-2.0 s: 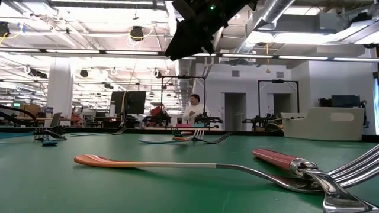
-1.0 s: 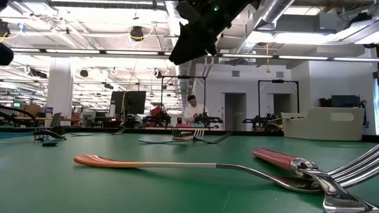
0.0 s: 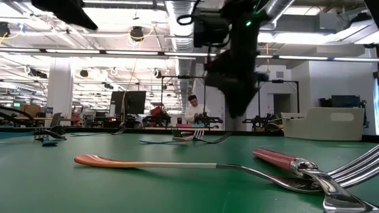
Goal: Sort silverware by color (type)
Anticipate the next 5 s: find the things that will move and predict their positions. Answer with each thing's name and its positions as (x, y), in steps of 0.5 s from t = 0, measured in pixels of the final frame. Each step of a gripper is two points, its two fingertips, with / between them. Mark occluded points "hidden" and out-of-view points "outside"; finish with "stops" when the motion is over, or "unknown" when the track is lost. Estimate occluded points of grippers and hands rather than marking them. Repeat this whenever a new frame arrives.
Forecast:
red-handled fork: (314, 176) (314, 176) (314, 176) (314, 176) (314, 176) (314, 176) (314, 176) (314, 176) (312, 176) (273, 158) (258, 145)
orange and white fork: (230, 167) (230, 167) (230, 167) (230, 167) (230, 167) (230, 167) (230, 167) (230, 167) (230, 167) (222, 157) (222, 148)
robot's left gripper: (96, 29)/(91, 26) (131, 52)/(126, 46) (140, 60)/(138, 53) (140, 76)/(139, 69) (144, 67)/(143, 61) (144, 67)/(143, 62) (142, 74)/(142, 69) (142, 75)/(142, 71) (141, 77)/(142, 73) (140, 79)/(141, 76) (139, 82)/(140, 78)
robot's right gripper: (231, 119)/(239, 117) (267, 103)/(274, 99) (272, 97)/(286, 101) (261, 119)/(277, 125) (256, 134)/(268, 140) (299, 146)/(285, 141) (294, 135)/(260, 128) (290, 131)/(252, 127) (294, 154)/(256, 148) (294, 170)/(272, 167) (311, 149)/(301, 150)

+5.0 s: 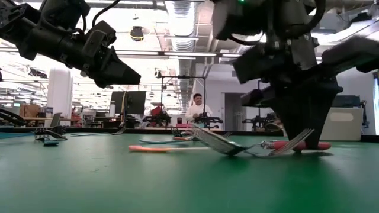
red-handled fork: (258, 145) (271, 89) (290, 101) (309, 113) (320, 120) (320, 120) (320, 121) (327, 111) (334, 118) (335, 123) (335, 123)
orange and white fork: (222, 148) (237, 142) stops
robot's left gripper: (139, 82)/(140, 78) (138, 83)/(139, 80) (138, 85)/(139, 81) (134, 91)/(135, 89) (134, 91)/(135, 89) (134, 91)/(135, 89) (133, 94)/(134, 92) (133, 93)/(134, 92) (134, 90)/(136, 89) (137, 86)/(137, 82) (138, 73)/(136, 68)
robot's right gripper: (311, 149)/(301, 150) (294, 90)/(293, 90) (318, 86)/(320, 84) (338, 113)/(343, 107) (299, 110)/(306, 105) (281, 124)/(286, 118) (287, 118)/(287, 117) (304, 98)/(305, 98) (308, 112)/(312, 109) (256, 77)/(263, 80) (241, 87)/(247, 90)

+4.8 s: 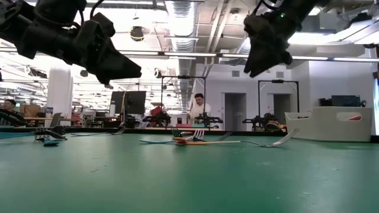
orange and white fork: (237, 142) (237, 142) (237, 142) (235, 141) (215, 124) (200, 106) (201, 106) hidden hidden hidden hidden
orange and white fork: (189, 137) (189, 137) (189, 137) (189, 137) (182, 135) (173, 135) stops
robot's left gripper: (140, 75)/(140, 70) (135, 63)/(133, 57) (129, 69)/(129, 63) (129, 69)/(128, 63) (140, 70)/(137, 66) (185, 101)/(183, 105) (186, 105)/(186, 110) (139, 108)/(139, 108) outside outside outside
robot's right gripper: (244, 72)/(250, 76) (228, 108)/(232, 109) (231, 138)/(233, 137) (248, 145)/(247, 144) (218, 122)/(218, 122) (205, 109)/(205, 110) (202, 105)/(202, 106) (185, 82)/(189, 85) (186, 69)/(191, 73) (183, 81)/(189, 85) (183, 83)/(189, 86)

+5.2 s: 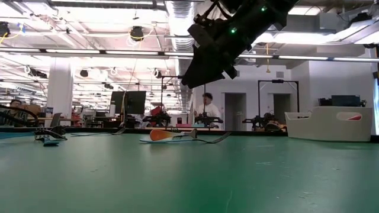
orange and white fork: (172, 135) (172, 135) (172, 135) (172, 135) (172, 135) (177, 137) (173, 137) (170, 137) (170, 137) (159, 131) (98, 104)
robot's left gripper: outside outside (61, 30)/(59, 30) (108, 57)/(107, 57) (127, 83)/(126, 83) (124, 90)/(124, 90) (137, 100)/(135, 101) (158, 116)/(158, 117) (177, 139)/(178, 142) (176, 141)/(176, 141) (118, 105)/(117, 105)
robot's right gripper: (183, 83)/(190, 86) (183, 83)/(190, 87) (175, 75)/(181, 82) (179, 107)/(185, 109) (185, 115)/(188, 114) (192, 136)/(192, 134) (192, 138)/(192, 138) (183, 129)/(184, 129) (204, 107)/(205, 107) (206, 102)/(208, 103) (200, 92)/(201, 94)

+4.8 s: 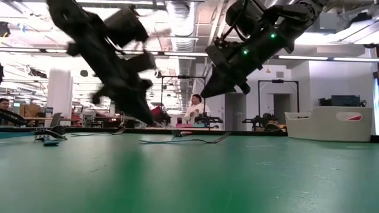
orange and white fork: (142, 122) (31, 76) hidden hidden hidden hidden hidden hidden hidden hidden hidden
blue-handled fork: (185, 140) (185, 140) (185, 140) (185, 140) (185, 140) (185, 140) (185, 140) (187, 139) (197, 134) (207, 130) hidden
robot's left gripper: (153, 124)/(153, 124) (25, 72)/(24, 71) outside outside outside (78, 56)/(59, 51) (138, 63)/(130, 58) (155, 50)/(154, 46) (147, 70)/(148, 68) (144, 75)/(145, 74) (150, 72)/(151, 71)
robot's right gripper: (201, 95)/(203, 96) (199, 92)/(201, 93) (199, 91)/(201, 92) (199, 91)/(200, 93) (198, 91)/(199, 93) (186, 104)/(189, 107) (195, 122)/(196, 123) (190, 134)/(192, 134) (200, 150)/(201, 150) (213, 129)/(213, 129) (301, 79)/(301, 79)

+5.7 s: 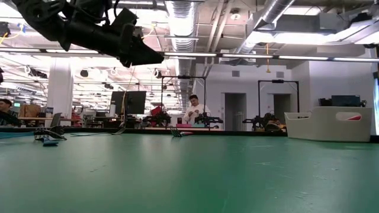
blue-handled fork: (47, 140) (47, 140) (47, 140) (47, 140) (47, 140) (47, 140) (54, 135) (57, 138) stops
robot's left gripper: (162, 61)/(163, 59) (163, 56)/(165, 54) (163, 58)/(164, 55) (153, 81)/(155, 77) (126, 88)/(128, 84) (74, 124)/(79, 122) (53, 131)/(58, 130) (71, 117)/(76, 118) (96, 123)/(99, 123) (102, 137)/(105, 137) (108, 126)/(111, 126)
robot's right gripper: outside outside outside (341, 85)/(339, 84) (227, 87)/(229, 88) (213, 84)/(216, 84) (210, 83)/(213, 84) (195, 82)/(199, 83) (191, 79)/(196, 80) (193, 81)/(198, 82) (193, 82)/(198, 84)

